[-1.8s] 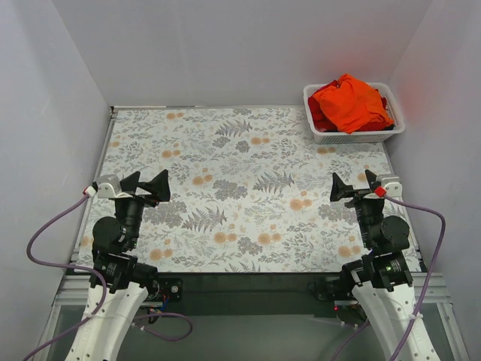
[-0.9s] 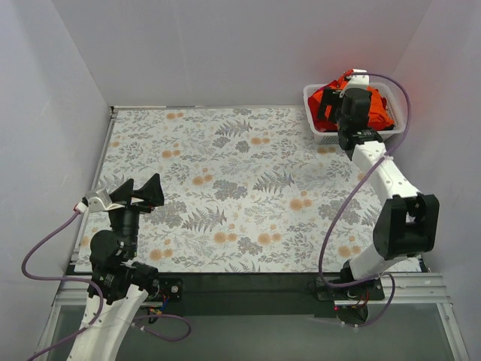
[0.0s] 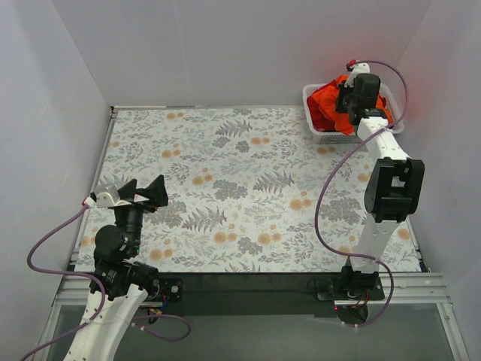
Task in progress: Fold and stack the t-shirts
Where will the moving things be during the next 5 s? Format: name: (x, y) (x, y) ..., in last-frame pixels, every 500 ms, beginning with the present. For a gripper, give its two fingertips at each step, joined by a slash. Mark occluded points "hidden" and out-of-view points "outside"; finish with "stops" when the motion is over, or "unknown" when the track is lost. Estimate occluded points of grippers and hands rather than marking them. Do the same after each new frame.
orange t-shirt: (349, 104) (293, 125) (237, 146) (243, 173) (247, 185) (247, 185) (247, 185) (247, 185) (245, 176) (239, 167) (228, 162)
robot's left gripper: (149, 181)/(158, 170) (148, 181)/(157, 171) (156, 182)/(165, 171) (164, 183)/(175, 171) (178, 187)/(190, 173) (175, 196)/(186, 177) (200, 205)/(215, 187) (212, 203)/(223, 192) (205, 167)/(205, 167) (185, 105)/(185, 105) (165, 98)/(165, 98)
robot's right gripper: (337, 99)/(337, 99) (316, 70)/(316, 70) (236, 113)/(236, 113) (245, 140)/(247, 140) (272, 170)/(290, 166) (239, 189)/(252, 177) (262, 195)/(277, 183) (271, 194)/(282, 185) (280, 178)/(280, 178) (271, 154)/(271, 154) (266, 148)/(266, 148)

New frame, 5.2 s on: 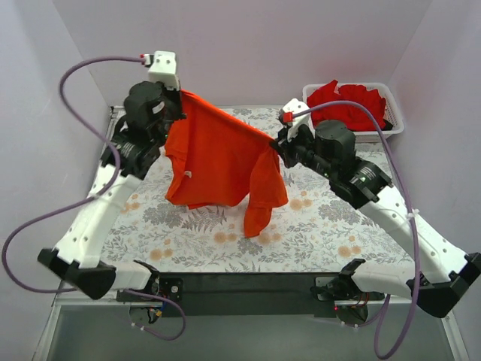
orange t-shirt: (223, 159) (247, 163) (253, 164) (253, 164) (253, 164) (253, 163) (252, 163) (250, 163) (235, 164) (225, 177) (222, 180)
robot's left gripper: (183, 94)/(183, 94) (209, 108)/(224, 100) (186, 154)/(202, 137) (186, 193)/(203, 177) (185, 196)/(203, 180) (187, 197)/(204, 180) (196, 197)/(211, 181) (200, 182)/(200, 182) (142, 135)/(142, 135) (172, 162)/(172, 162) (178, 149)/(191, 136)
robot's right gripper: (272, 141)/(272, 141) (294, 137)/(306, 133) (262, 188)/(277, 178) (248, 224)/(258, 214) (246, 218)/(253, 211) (269, 195)/(269, 195) (293, 184)/(293, 184) (297, 182)/(297, 182) (333, 156)/(333, 156) (321, 168)/(321, 168) (320, 159)/(334, 163)

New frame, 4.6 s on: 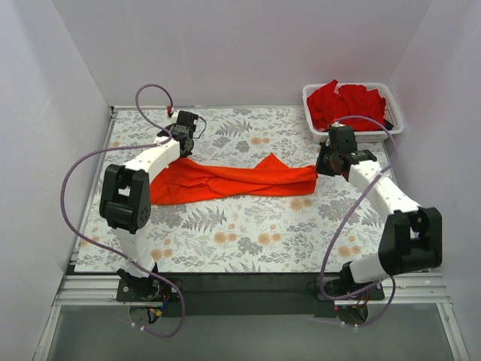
robot's left gripper: (178, 155)/(178, 155) (175, 155)/(187, 140) (165, 177)/(170, 158) (173, 177)/(176, 158) (176, 175)/(178, 158) (176, 166)/(178, 153) (178, 166)/(179, 155) (180, 168)/(180, 161) (175, 157)/(175, 157) (165, 148)/(165, 148) (165, 149)/(165, 149)
robot's right gripper: (318, 169)/(318, 169) (317, 157)/(333, 161) (299, 175)/(314, 176) (296, 174)/(311, 174) (296, 176)/(311, 176) (297, 176)/(311, 175) (297, 176)/(311, 176) (297, 176)/(311, 176) (303, 177)/(317, 179) (311, 176)/(322, 180) (305, 170)/(314, 175)

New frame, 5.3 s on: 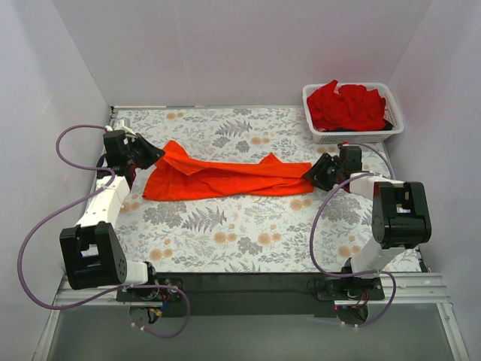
orange t-shirt: (221, 176) (221, 175) (221, 175) (221, 175) (221, 175) (221, 175) (221, 175) (221, 175) (221, 175) (222, 174) (227, 160)
robot's left gripper: (166, 150)/(166, 150) (166, 150)/(166, 150) (166, 150)/(166, 150) (166, 151)/(166, 151) (165, 151)/(165, 151) (165, 151)/(165, 151) (165, 151)/(165, 151) (166, 151)/(166, 151) (166, 151)/(166, 151) (166, 152)/(166, 152) (143, 124)/(143, 124)
robot's right gripper: (304, 175)/(312, 182) (304, 173)/(311, 181) (307, 170)/(312, 178) (305, 167)/(310, 175) (306, 163)/(310, 170) (304, 164)/(309, 170) (303, 165)/(308, 171) (303, 157)/(308, 163) (301, 165)/(306, 170) (303, 166)/(304, 167) (309, 125)/(309, 125)

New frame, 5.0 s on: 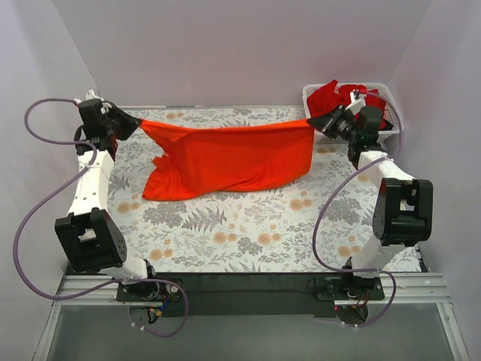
orange t-shirt: (228, 159) (207, 120) (194, 153) (230, 205) (232, 200) (237, 192) (238, 189) (239, 186) (239, 189) (239, 194) (239, 197)
robot's left gripper: (141, 118)/(141, 118) (82, 76)/(82, 76) (40, 66)/(40, 66) (146, 128)/(146, 128) (165, 124)/(165, 124) (170, 113)/(170, 113) (174, 115)/(174, 115) (179, 112)/(179, 112) (176, 132)/(176, 132) (171, 140)/(171, 140) (172, 158)/(172, 158)
robot's right gripper: (310, 119)/(310, 119) (335, 91)/(335, 91) (348, 94)/(348, 94) (307, 140)/(307, 140) (303, 141)/(303, 141) (306, 129)/(306, 129) (307, 128)/(307, 128) (309, 122)/(309, 122) (308, 126)/(308, 126) (310, 137)/(310, 137) (312, 148)/(312, 148)

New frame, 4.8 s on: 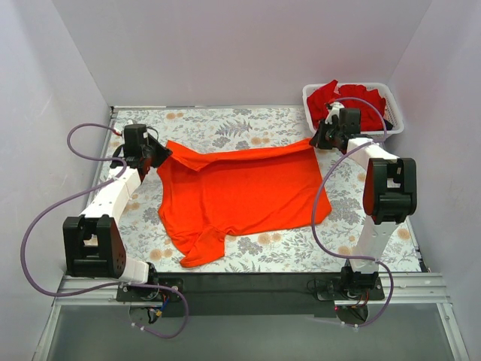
robot's left gripper: (171, 149)/(171, 149) (174, 171)/(174, 171) (174, 179)/(174, 179) (170, 192)/(169, 174) (158, 166)/(159, 150) (167, 161)/(168, 150) (160, 161)/(160, 161) (162, 150)/(162, 148) (148, 145)/(151, 125) (161, 185)/(166, 166) (165, 190)/(172, 173)
robot's right gripper: (312, 141)/(312, 141) (311, 154)/(311, 154) (311, 156)/(312, 156) (308, 158)/(325, 160) (297, 150)/(311, 150) (295, 154)/(308, 154) (302, 156)/(314, 157) (300, 155)/(312, 157) (269, 149)/(280, 146) (213, 168)/(218, 164) (199, 176)/(203, 173)

